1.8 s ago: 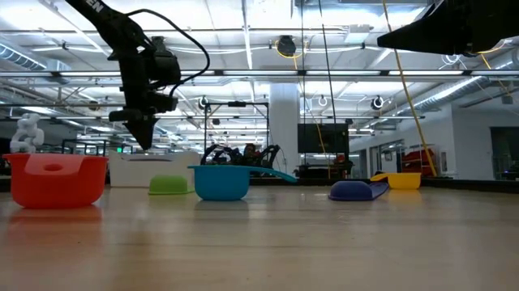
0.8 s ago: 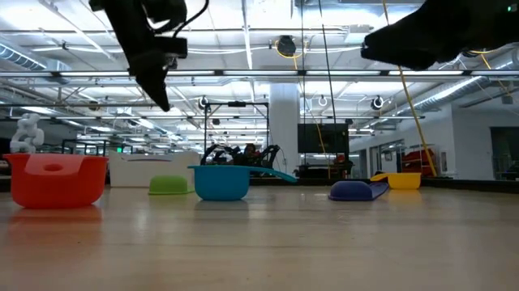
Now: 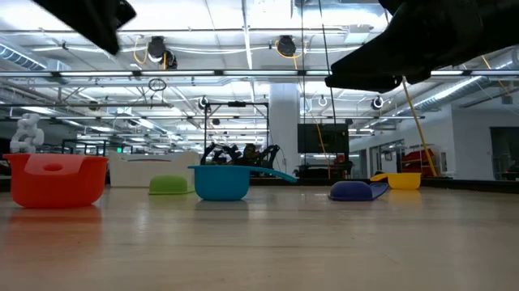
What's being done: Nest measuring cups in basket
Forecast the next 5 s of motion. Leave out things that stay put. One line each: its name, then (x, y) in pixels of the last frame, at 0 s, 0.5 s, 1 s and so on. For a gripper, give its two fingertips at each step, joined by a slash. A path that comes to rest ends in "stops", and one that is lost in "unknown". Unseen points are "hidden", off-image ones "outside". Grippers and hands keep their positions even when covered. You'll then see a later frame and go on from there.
red measuring cup: (57, 179) (57, 179) (57, 179) (67, 171) (103, 132) (146, 81) (153, 84) (157, 85) (158, 87) (165, 99) (171, 97)
robot's left gripper: (116, 54)/(104, 47) (20, 95)/outside (44, 161)/outside (41, 187)/(20, 193) (84, 127)/(83, 127) (126, 77)/(124, 75) (136, 75)/(136, 75) (145, 80)/(145, 78) (145, 83)/(144, 80) (148, 86)/(139, 69) (131, 98)/(108, 87)
robot's right gripper: (334, 72)/(329, 83) (334, 71)/(329, 81) (334, 72)/(329, 80) (336, 66)/(330, 76) (310, 51)/(307, 60) (257, 54)/(257, 35) (253, 46)/(252, 26) (239, 59)/(237, 36) (230, 50)/(229, 41) (231, 56)/(231, 56) (239, 44)/(239, 44)

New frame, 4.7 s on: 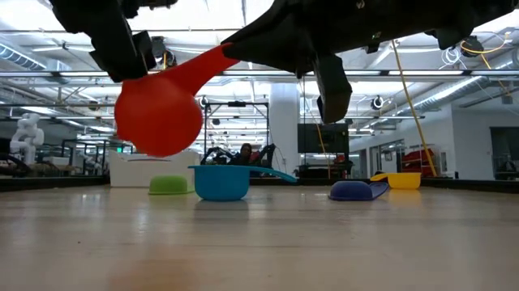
red measuring cup: (169, 105) (173, 92) (177, 79) (179, 67) (176, 66) (174, 69) (174, 82) (164, 106) (155, 141) (153, 146) (152, 158)
robot's left gripper: (143, 85)/(127, 59) (144, 77)/(118, 67) (157, 60)/(147, 55) (151, 63)/(150, 63) (152, 60)/(151, 60) (157, 59)/(157, 59) (166, 84)/(166, 84) (158, 107)/(158, 108) (151, 140)/(151, 141) (149, 143)/(149, 144) (149, 152)/(148, 153)
robot's right gripper: (233, 58)/(233, 58) (244, 35)/(244, 35) (249, 30)/(249, 30) (251, 41)/(251, 38) (269, 95)/(268, 85) (289, 127)/(285, 117) (289, 71)/(286, 65) stops

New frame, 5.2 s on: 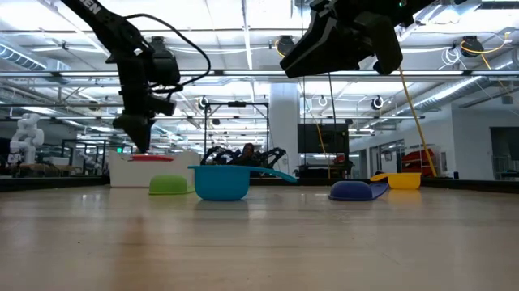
teal measuring cup: (230, 181) (230, 181) (230, 181) (230, 181) (230, 180) (236, 137) (251, 87) (266, 70) (266, 74) (264, 73) (256, 72)
robot's left gripper: (147, 150)/(144, 153) (160, 123)/(160, 126) (191, 83)/(193, 83) (198, 48)/(198, 44) (198, 45)/(198, 42) (201, 42)/(200, 38) (214, 7)/outside (245, 8)/outside (256, 52)/(245, 28) (251, 62)/(248, 53) (248, 58)/(247, 57)
robot's right gripper: (290, 74)/(286, 67) (290, 75)/(287, 69) (295, 120)/(288, 109) (278, 179)/(273, 156) (274, 184)/(272, 170) (273, 167)/(273, 166) (285, 98)/(285, 98) (298, 94)/(298, 94) (297, 98)/(297, 98) (294, 95)/(294, 95) (293, 95)/(293, 93)

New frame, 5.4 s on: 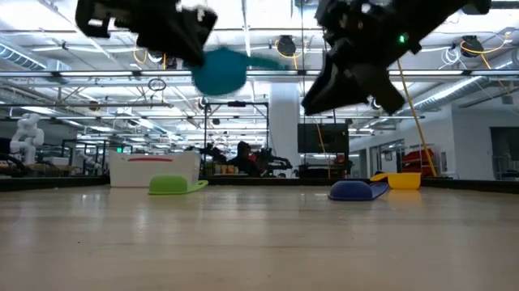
teal measuring cup: (227, 70) (190, 79) (168, 116) (162, 140) (162, 147) (163, 150) (163, 149) (163, 149) (162, 148) (159, 154) (156, 164)
robot's left gripper: (205, 65)/(205, 65) (170, 83)/(170, 83) (158, 116)/(157, 116) (154, 142)/(154, 142) (154, 143)/(151, 144) (152, 145)/(149, 146) (151, 143)/(150, 143) (149, 142)/(148, 143) (150, 144)/(148, 145) (149, 143)/(147, 143) (152, 139)/(148, 141)
robot's right gripper: (308, 111)/(306, 104) (315, 81)/(314, 73) (320, 56)/(319, 51) (325, 68)/(323, 62) stops

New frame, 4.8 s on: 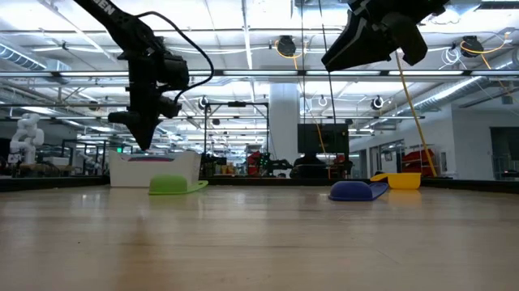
yellow measuring cup: (401, 180) (401, 180) (401, 180) (401, 180) (401, 180) (401, 180) (401, 180) (401, 180) (389, 170) (360, 146) (331, 121)
robot's left gripper: (147, 149)/(144, 150) (166, 121)/(165, 123) (202, 99)/(202, 99) (228, 68)/(228, 68) (226, 72)/(226, 73) (228, 71)/(228, 71) (228, 70)/(228, 70) (230, 68)/(229, 69) (231, 65)/(230, 65) (232, 63)/(232, 64) (239, 56)/(239, 56)
robot's right gripper: (327, 66)/(324, 60) (327, 66)/(325, 60) (332, 73)/(333, 69) (343, 112)/(352, 110) (376, 137)/(387, 133) (392, 163)/(401, 156) (393, 164)/(399, 159) (397, 163)/(399, 162) (395, 164)/(400, 160) (408, 172)/(408, 172) (360, 146)/(360, 146)

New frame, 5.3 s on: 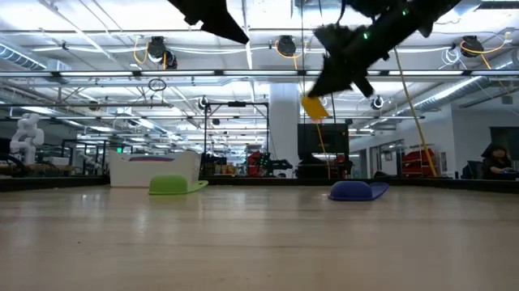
yellow measuring cup: (314, 106) (301, 79) (295, 66) (292, 63) (290, 59) (289, 54) (288, 49) (281, 54) (279, 54) (287, 43) (297, 29)
robot's left gripper: (247, 41)/(248, 42) (251, 30)/(254, 30) (264, 22)/(275, 8) (289, 44)/(299, 29) (295, 38)/(300, 32) (300, 32)/(300, 31) (294, 31)/(294, 30) (283, 28)/(283, 28) (282, 27)/(282, 26) (284, 33)/(286, 24) outside
robot's right gripper: (309, 90)/(309, 90) (292, 55)/(293, 55) (277, 63)/(277, 63) (284, 66)/(284, 66) (289, 65)/(289, 65) (288, 65)/(288, 65) (301, 49)/(309, 55) (310, 10)/(314, 26) (301, 6)/(301, 9) (307, 1)/(307, 1) outside

